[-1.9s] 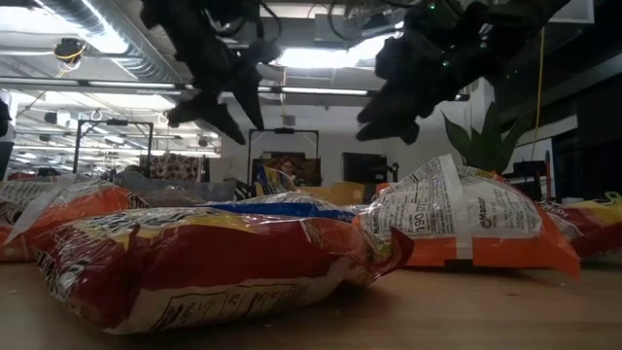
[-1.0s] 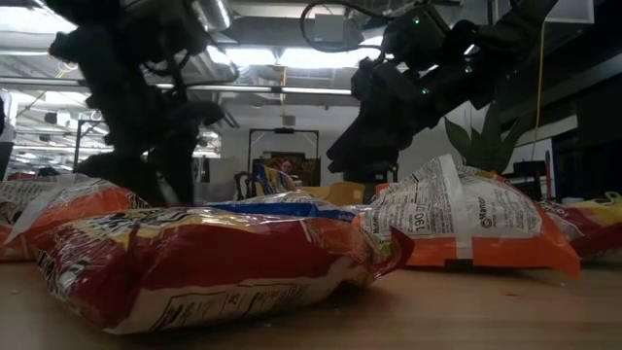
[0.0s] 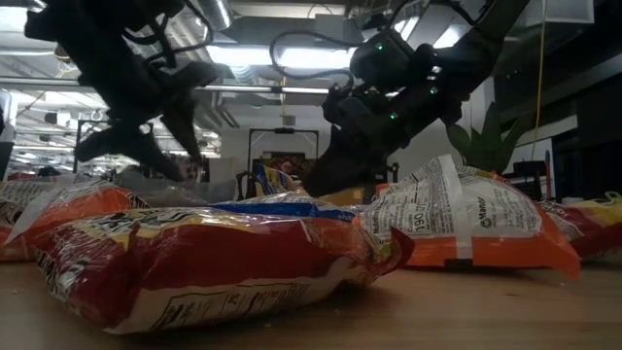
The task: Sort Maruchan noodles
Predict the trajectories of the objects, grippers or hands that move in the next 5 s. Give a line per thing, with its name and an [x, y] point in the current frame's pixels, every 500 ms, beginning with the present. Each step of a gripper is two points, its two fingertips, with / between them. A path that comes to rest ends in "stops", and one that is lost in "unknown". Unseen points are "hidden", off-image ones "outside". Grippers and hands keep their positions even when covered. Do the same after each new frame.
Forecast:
robot's left gripper: [184, 179]/[203, 166] [193, 210]/[213, 200] [183, 231]/[204, 222] [179, 236]/[200, 228] [177, 247]/[200, 239] [189, 240]/[212, 229] [214, 182]/[234, 166] [220, 205]/[240, 189] [204, 235]/[226, 221] [205, 245]/[227, 231] [209, 244]/[231, 229]
robot's right gripper: [305, 186]/[309, 194] [305, 186]/[309, 194] [304, 185]/[309, 193] [298, 175]/[306, 193] [298, 192]/[309, 205] [298, 205]/[308, 219] [298, 205]/[307, 219] [298, 205]/[308, 219] [291, 198]/[300, 215] [286, 202]/[297, 218] [276, 194]/[287, 215]

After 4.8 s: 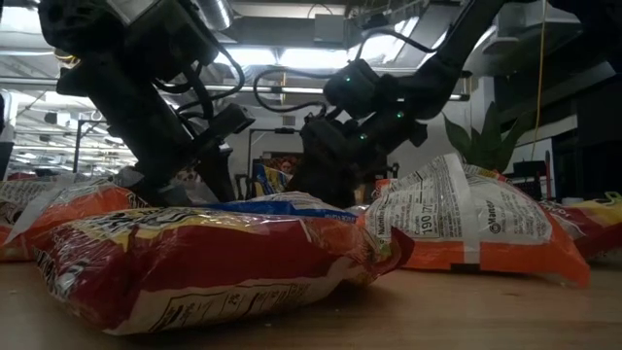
blue ramen packet: hidden hidden [260, 207] [259, 200] [261, 191] [271, 176] [282, 162] [281, 148] [280, 136] [278, 126] [269, 118]
robot's left gripper: [207, 244]/[229, 230] [211, 241]/[234, 226] [231, 194]/[252, 173] [225, 126]/[241, 103] [217, 141]/[236, 118] [202, 166]/[231, 140] [226, 159]/[246, 132] [242, 147]/[253, 114] [257, 140]/[264, 105] [255, 147]/[261, 110] [266, 115]/[267, 79]
robot's right gripper: [279, 199]/[290, 218] [284, 207]/[289, 215] [289, 186]/[289, 186] [291, 181]/[291, 181] [289, 156]/[289, 156] [301, 129]/[301, 129] [299, 119]/[299, 119] [294, 107]/[294, 107] [290, 97]/[290, 97] [290, 92]/[290, 92] [287, 83]/[287, 83]

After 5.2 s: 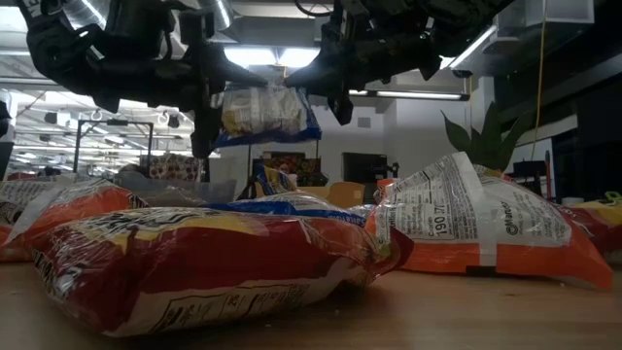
blue ramen packet: [269, 116] [277, 121] [288, 112] [322, 139] [316, 170] [310, 178] [306, 179] [311, 178] [310, 177] [309, 180] [310, 183]
robot's left gripper: [265, 111]/[266, 84] [267, 117]/[269, 102] [257, 118]/[260, 107] [307, 137]/[310, 126] [301, 174]/[304, 165] [305, 184]/[308, 175] [308, 183]/[314, 168] [319, 179]/[326, 157] [318, 179]/[328, 157] [298, 159]/[313, 141] [271, 134]/[287, 107]
robot's right gripper: [287, 83]/[287, 83] [291, 74]/[293, 89] [333, 55]/[339, 75] [337, 59]/[343, 78] [338, 60]/[343, 79] [338, 61]/[343, 80] [343, 73]/[349, 91] [348, 86]/[356, 102] [350, 91]/[358, 106] [353, 96]/[361, 109] [362, 106]/[369, 118]

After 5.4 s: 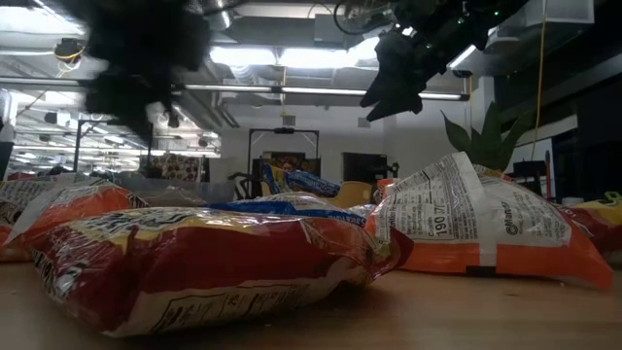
orange ramen packet: [60, 219] [78, 219] [192, 215] [243, 216] [243, 216] [244, 218] [247, 219] [251, 219] [255, 211] [259, 187] [263, 168]
blue ramen packet: [288, 219] [288, 219] [309, 219] [326, 221] [326, 221] [327, 221] [323, 219] [313, 216] [304, 211] [295, 196] [294, 184]
orange ramen packet: [481, 221] [481, 221] [491, 222] [502, 223] [502, 223] [505, 223] [507, 223] [503, 227] [493, 229] stops
robot's left gripper: [155, 146]/[172, 119] [42, 202]/[44, 193] [180, 212]/[200, 205] [233, 195]/[257, 182] [223, 176]/[244, 169] [216, 224]/[239, 221] [226, 230]/[251, 221] [232, 229]/[256, 219] [237, 206]/[262, 190] [240, 128]/[257, 107] [207, 136]/[213, 124]
robot's right gripper: [361, 105]/[368, 118] [358, 116]/[364, 129] [347, 97]/[351, 114] [324, 119]/[322, 130] [314, 156]/[302, 158] [309, 185]/[292, 174] [301, 204]/[280, 187] [292, 226]/[280, 208] [291, 210]/[291, 209] [288, 154]/[288, 154] [291, 137]/[291, 137]

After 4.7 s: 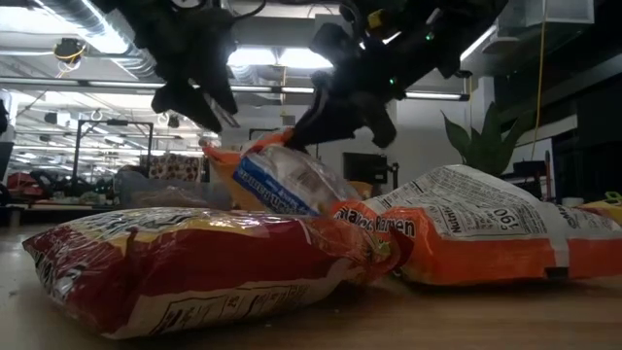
orange ramen packet: [260, 175] [265, 163] [272, 163] [277, 151] [281, 139] [283, 130] [280, 127] [277, 124] [276, 121] [274, 118] [274, 105]
blue ramen packet: [295, 190] [294, 181] [296, 181] [292, 172] [287, 163] [288, 154] [297, 144] [305, 134] [299, 151] [293, 168] [287, 181]
robot's left gripper: [220, 131]/[234, 114] [198, 140]/[205, 127] [203, 144]/[233, 115] [212, 147]/[235, 119] [228, 139]/[245, 110] [240, 126]/[253, 99] [243, 134]/[257, 106] [257, 127]/[270, 99] [261, 117]/[271, 92] [265, 113]/[269, 101] [264, 113]/[268, 100]
robot's right gripper: [288, 144]/[288, 144] [293, 132]/[293, 132] [295, 132]/[295, 132] [297, 104]/[297, 104] [293, 99]/[293, 99] [294, 101]/[294, 101] [292, 97]/[292, 97] [289, 92]/[289, 91] [284, 81]/[284, 81] [286, 88]/[286, 85] [327, 145]/[319, 139]

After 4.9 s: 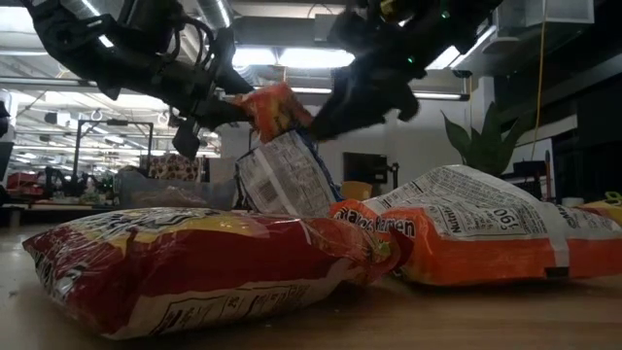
orange ramen packet: [273, 115] [276, 65] [202, 35] [108, 9] hidden hidden hidden hidden hidden hidden hidden
blue ramen packet: [288, 181] [284, 179] [281, 192] [277, 210] stops
robot's left gripper: [265, 116]/[269, 104] [259, 81]/[262, 69] [212, 52]/[217, 39] outside outside outside outside outside outside outside outside
robot's right gripper: [319, 138]/[313, 132] [343, 157]/[332, 152] [348, 158]/[334, 154] [348, 159]/[335, 155] [335, 158]/[325, 156] [327, 162]/[322, 161] stops

